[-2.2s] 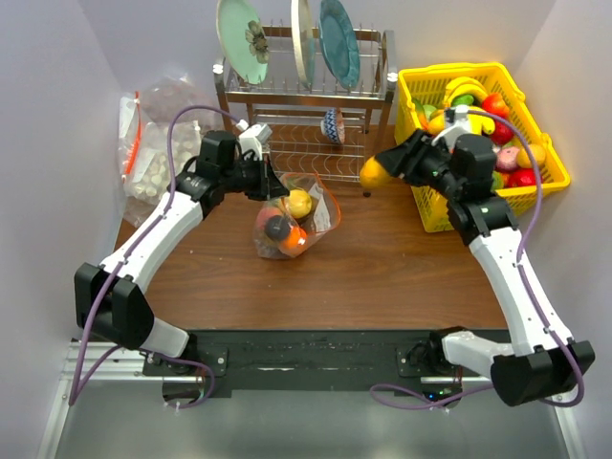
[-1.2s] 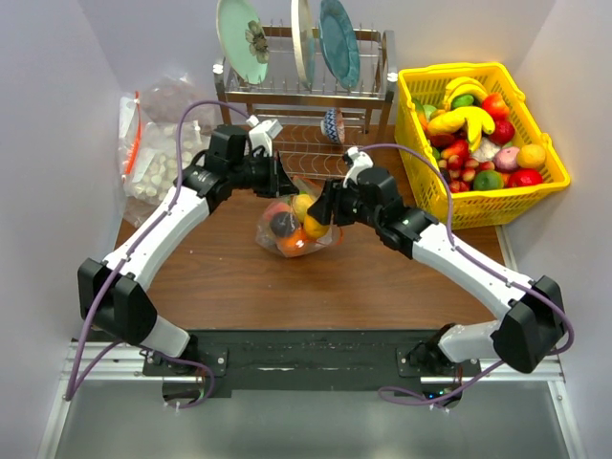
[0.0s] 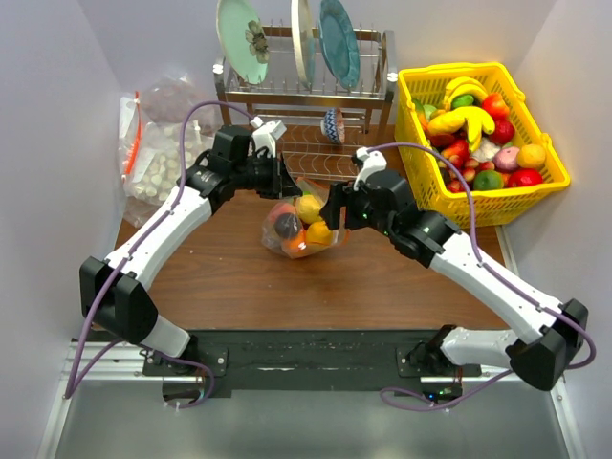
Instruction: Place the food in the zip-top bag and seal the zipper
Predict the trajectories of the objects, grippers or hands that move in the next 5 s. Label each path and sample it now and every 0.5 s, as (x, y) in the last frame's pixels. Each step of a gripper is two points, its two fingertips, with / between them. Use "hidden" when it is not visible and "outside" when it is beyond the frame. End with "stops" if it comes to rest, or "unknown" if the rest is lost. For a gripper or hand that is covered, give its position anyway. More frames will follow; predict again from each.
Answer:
clear zip-top bag with orange zipper: (302, 219) (305, 218) (309, 217) (311, 219) (320, 193) (333, 212) (318, 213) (316, 212) (316, 214) (311, 207) (311, 205)
yellow-orange citrus fruit: (319, 234) (322, 232) (323, 231) (318, 226) (323, 208) (334, 229) (322, 229) (320, 228) (321, 229) (314, 224) (313, 223)
robot's left gripper: (302, 193)/(302, 193) (302, 193)/(302, 193) (302, 192)/(302, 192) (312, 197)/(312, 197) (315, 169)/(315, 169) (310, 190)/(310, 190) (314, 198)/(314, 198) (297, 188)/(318, 198) (272, 203)/(293, 224) (282, 235)/(301, 258) (279, 240)/(294, 254)
robot's right gripper: (321, 212)/(346, 206) (340, 235)/(355, 233) (345, 229)/(345, 229) (338, 216)/(338, 216) (347, 199)/(347, 199) (344, 204)/(345, 204) (339, 220)/(339, 220) (337, 214)/(337, 214) (334, 213)/(334, 213) (328, 205)/(328, 205) (327, 202)/(327, 202)

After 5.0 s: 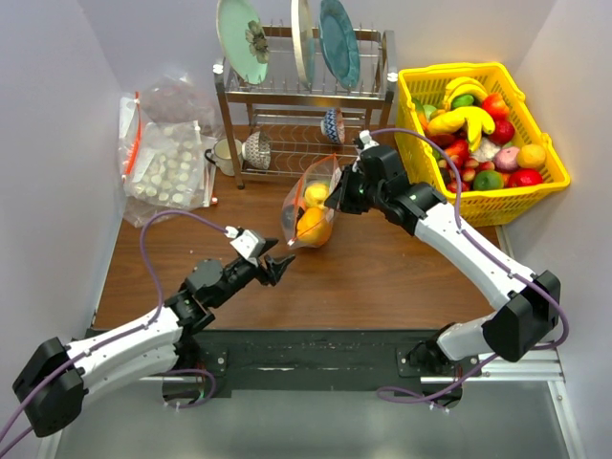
clear zip-top bag with orange zipper: (311, 205) (311, 204) (311, 204) (313, 221) (314, 231) (312, 232) (312, 231) (313, 234) (305, 240) (292, 243) (290, 248)
yellow-orange citrus fruit: (313, 223) (313, 223) (313, 224) (313, 234) (312, 244) (310, 242) (310, 242) (309, 241) (300, 236) (284, 232) (285, 233)
robot's left gripper: (279, 240)/(294, 254) (286, 241)/(291, 246) (290, 240)/(290, 240) (286, 243)/(286, 243) (292, 252)/(292, 252) (294, 251)/(294, 251) (293, 250)/(293, 250) (288, 246)/(288, 246) (258, 233)/(258, 233) (237, 218)/(237, 218) (235, 217)/(235, 217)
robot's right gripper: (327, 202)/(327, 202) (326, 202)/(326, 202) (325, 206)/(329, 206) (316, 206)/(329, 196) (294, 237)/(293, 214) (295, 250)/(291, 234) (291, 254)/(288, 243) (288, 247)/(287, 246) (291, 239)/(290, 238) (321, 232)/(322, 231) (341, 230)/(341, 229)

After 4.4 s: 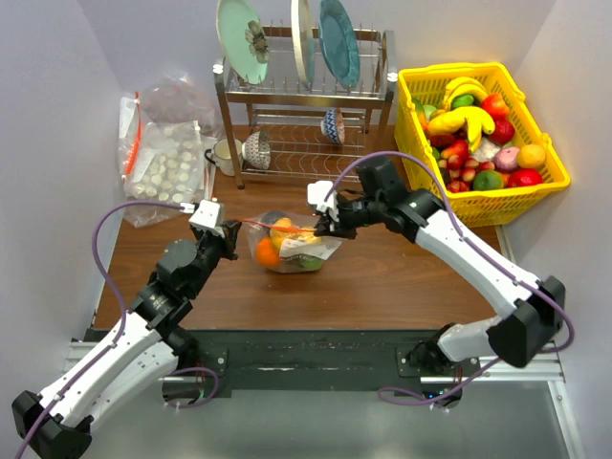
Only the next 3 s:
clear zip-top bag with orange zipper: (292, 243) (290, 247) (289, 252) (292, 228) (294, 201) (293, 191) (292, 191)
yellow-orange citrus fruit: (284, 232) (285, 233) (286, 234) (290, 209) (291, 183) (293, 173) (293, 174)
robot's left gripper: (238, 220)/(238, 220) (235, 217)/(235, 217) (236, 217)/(236, 217) (246, 193)/(246, 193) (247, 166)/(253, 167) (223, 158)/(257, 160) (210, 197)/(243, 199)
robot's right gripper: (316, 232)/(316, 231) (340, 231)/(340, 230) (346, 225)/(346, 225) (344, 195)/(345, 194) (340, 164)/(341, 163) (341, 160)/(373, 153) (377, 202)/(411, 202)

